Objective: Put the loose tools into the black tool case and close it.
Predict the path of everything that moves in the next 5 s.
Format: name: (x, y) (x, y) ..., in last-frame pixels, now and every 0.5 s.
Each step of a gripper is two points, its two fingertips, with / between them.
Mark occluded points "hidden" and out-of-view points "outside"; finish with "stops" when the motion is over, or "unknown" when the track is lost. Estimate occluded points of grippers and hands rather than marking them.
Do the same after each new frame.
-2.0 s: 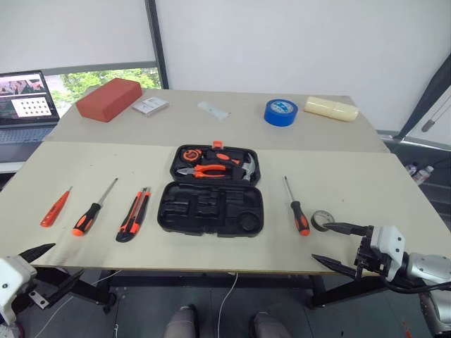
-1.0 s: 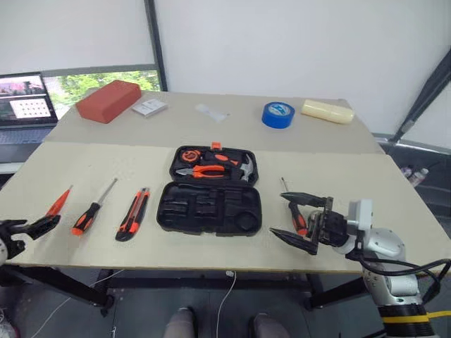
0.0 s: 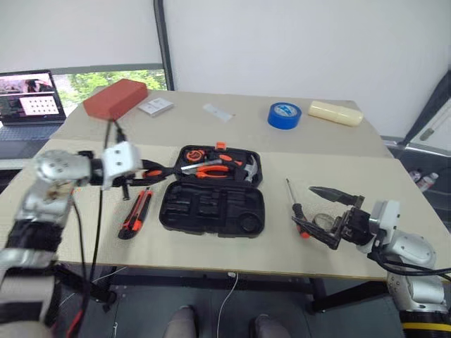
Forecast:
black and orange screwdriver: (175, 170) (192, 187) (197, 191) (198, 191) (199, 193) (200, 196) (199, 195) (199, 195) stops
black and orange screwdriver: (298, 211) (297, 211) (297, 211) (297, 211) (296, 211) (295, 213) (293, 212) (293, 211) (294, 212) (278, 181) (231, 192)
orange voltage tester pen: hidden (56, 206) (56, 206) (57, 206) (60, 207) (62, 211) (57, 212) (56, 212) (51, 214) (47, 216) (47, 214)
orange and black utility knife: (135, 214) (133, 215) (133, 215) (134, 215) hidden hidden (133, 219) (132, 218) (129, 219) stops
left gripper: (173, 168)/(174, 172) (192, 184)/(192, 189) (193, 178)/(192, 199) (208, 183)/(208, 187) (210, 187)/(210, 190) (212, 193)/(212, 196) (169, 184)/(180, 209) (159, 214)/(166, 248) (169, 212)/(178, 246) (153, 205)/(170, 233) (129, 210)/(153, 232)
right gripper: (309, 188)/(292, 218) (315, 195)/(295, 223) (316, 195)/(297, 223) (318, 197)/(298, 225) (317, 201)/(295, 226) (315, 201)/(293, 225) (341, 216)/(314, 231) (333, 221)/(312, 235) (299, 209)/(290, 226) (286, 185)/(278, 194) (239, 190)/(237, 197)

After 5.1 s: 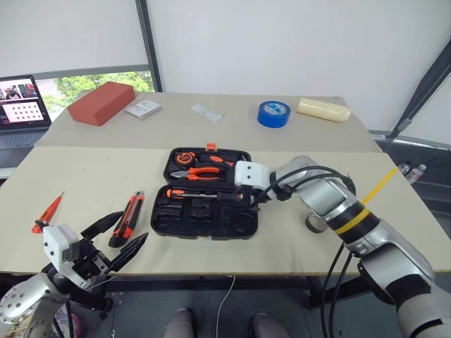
black and orange screwdriver: (221, 196) (218, 201) (218, 201) (216, 202) (214, 204) (214, 204) (213, 204) (214, 205) (215, 204) stops
left gripper: (124, 211)/(149, 232) (124, 211)/(149, 232) (123, 211)/(149, 232) (121, 212)/(148, 232) (121, 211)/(148, 232) (121, 212)/(148, 232) (111, 218)/(139, 236) (54, 258)/(79, 264) (19, 261)/(34, 261) (32, 215)/(37, 218) (51, 206)/(58, 209)
right gripper: (228, 193)/(228, 200) (221, 197)/(220, 204) (215, 192)/(215, 198) (207, 188)/(207, 191) (207, 188)/(207, 191) (204, 187)/(204, 191) (202, 193)/(202, 197) (230, 183)/(224, 200) (257, 181)/(246, 212) (256, 181)/(248, 217) (261, 180)/(252, 216)

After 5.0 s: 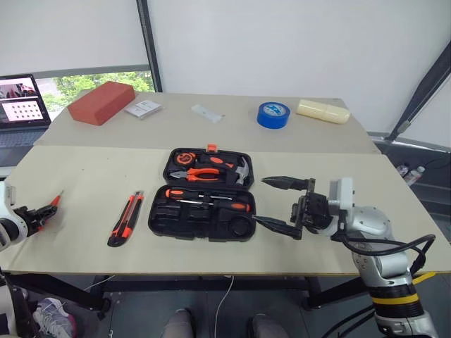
orange voltage tester pen: (47, 213) (92, 200) (179, 201) (188, 203) (183, 204) (180, 205) (180, 206) (181, 205) (181, 205) (178, 207) (176, 207)
left gripper: (51, 206)/(58, 209) (90, 196)/(96, 200) (175, 196)/(176, 204) (184, 200)/(184, 207) (179, 201)/(179, 209) (178, 198)/(177, 213) (186, 192)/(185, 209) (195, 197)/(195, 200) (192, 204)/(192, 208) (167, 201)/(172, 208) (102, 221)/(121, 230)
right gripper: (261, 180)/(252, 216) (275, 181)/(266, 217) (284, 186)/(274, 220) (283, 189)/(271, 223) (280, 190)/(269, 223) (279, 191)/(268, 224) (279, 193)/(268, 226) (280, 196)/(268, 229) (280, 198)/(268, 230) (280, 198)/(269, 230) (282, 201)/(272, 234)

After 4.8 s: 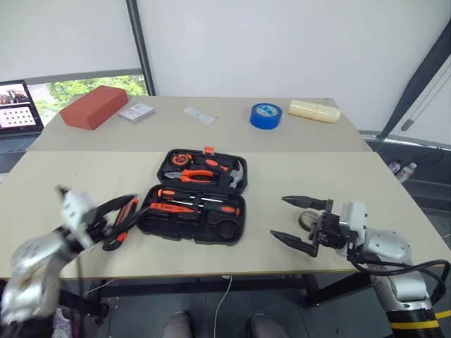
orange voltage tester pen: (173, 208) (180, 206) (175, 208) (179, 206) (182, 204) (178, 205) (178, 205) (179, 204) (179, 205) stops
orange and black utility knife: (121, 223) (128, 218) (123, 221) (126, 217) (163, 216) (177, 221) (179, 223) stops
small black tape roll: (309, 221) (315, 222) (312, 223) (314, 223) stops
black tool case: (195, 197) (202, 196) (198, 197) (202, 196) (205, 195) (201, 195) stops
left gripper: (137, 195)/(149, 208) (49, 260)/(79, 264) (97, 236)/(124, 238) (121, 221)/(137, 224) (154, 209)/(153, 228) (168, 214)/(166, 230) (175, 214)/(172, 228) (194, 211)/(193, 217) (196, 209)/(196, 217) (194, 206)/(195, 220) (183, 206)/(188, 232)
right gripper: (281, 198)/(270, 231) (284, 205)/(276, 239) (273, 196)/(268, 235) (268, 195)/(265, 235) (281, 199)/(277, 238) (285, 205)/(281, 244) (289, 207)/(284, 245) (301, 208)/(292, 241) (306, 208)/(296, 240) (312, 208)/(301, 240) (316, 212)/(305, 241)

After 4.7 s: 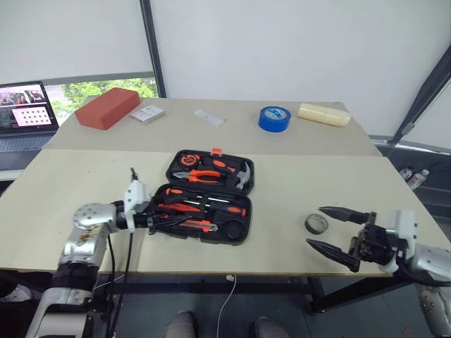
black and orange screwdriver: (193, 196) (192, 197) (190, 197) (190, 197) (191, 196) (189, 197) (187, 197) (186, 198) (183, 198) (194, 205) (193, 204)
orange voltage tester pen: (180, 208) (178, 209) (177, 209) (177, 209) (178, 208) (176, 209) (175, 209) (173, 210) (170, 211) (183, 219) (182, 219)
orange and black utility knife: (180, 225) (180, 225) (179, 226) (179, 226) (180, 225) (178, 226) (177, 227) (175, 228) (173, 228) (191, 237) (190, 237)
small black tape roll: (316, 224) (316, 224) (316, 224) (300, 224) (235, 233) (232, 233) (230, 233) (228, 232) (226, 233) (245, 236) (244, 235)
black tool case: (203, 197) (201, 198) (200, 199) (200, 199) (201, 198) (199, 198) (197, 198) (195, 199) (193, 199) (206, 204) (205, 204)
left gripper: (187, 196)/(192, 216) (179, 212)/(186, 242) (173, 225)/(181, 263) (172, 226)/(181, 264) (164, 227)/(175, 262) (156, 222)/(169, 255) (147, 217)/(163, 248) (140, 212)/(155, 237) (140, 204)/(140, 208) (151, 217)/(151, 222) (155, 205)/(155, 209)
right gripper: (319, 208)/(306, 239) (315, 214)/(304, 242) (311, 219)/(303, 242) (295, 223)/(289, 232) (237, 238)/(232, 246) (233, 231)/(232, 246) (229, 223)/(232, 246) (229, 216)/(234, 241) (246, 208)/(246, 211) (258, 210)/(258, 215) (253, 200)/(253, 204)

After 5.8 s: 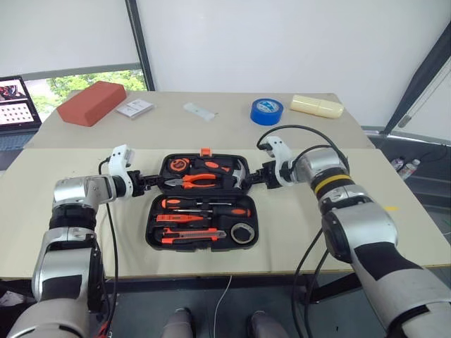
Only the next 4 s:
small black tape roll: (242, 233) (247, 223) hidden hidden hidden hidden hidden hidden hidden
black tool case: (203, 203) (206, 188) (214, 218) (217, 219) (211, 215) (206, 211) stops
left gripper: (164, 177)/(164, 182) (156, 171)/(157, 175) (137, 206)/(149, 218) (136, 185)/(140, 189) (145, 199)/(147, 203) (150, 209)/(151, 212) (174, 206)/(176, 209) (199, 203)/(200, 206) (214, 201)/(214, 204)
right gripper: (245, 177)/(245, 182) (247, 164)/(248, 168) (268, 188)/(264, 198) (291, 228)/(291, 231) (270, 219)/(270, 222) (254, 210)/(254, 213) (245, 218)/(245, 221) (236, 226)/(236, 229) (230, 232)/(230, 235)

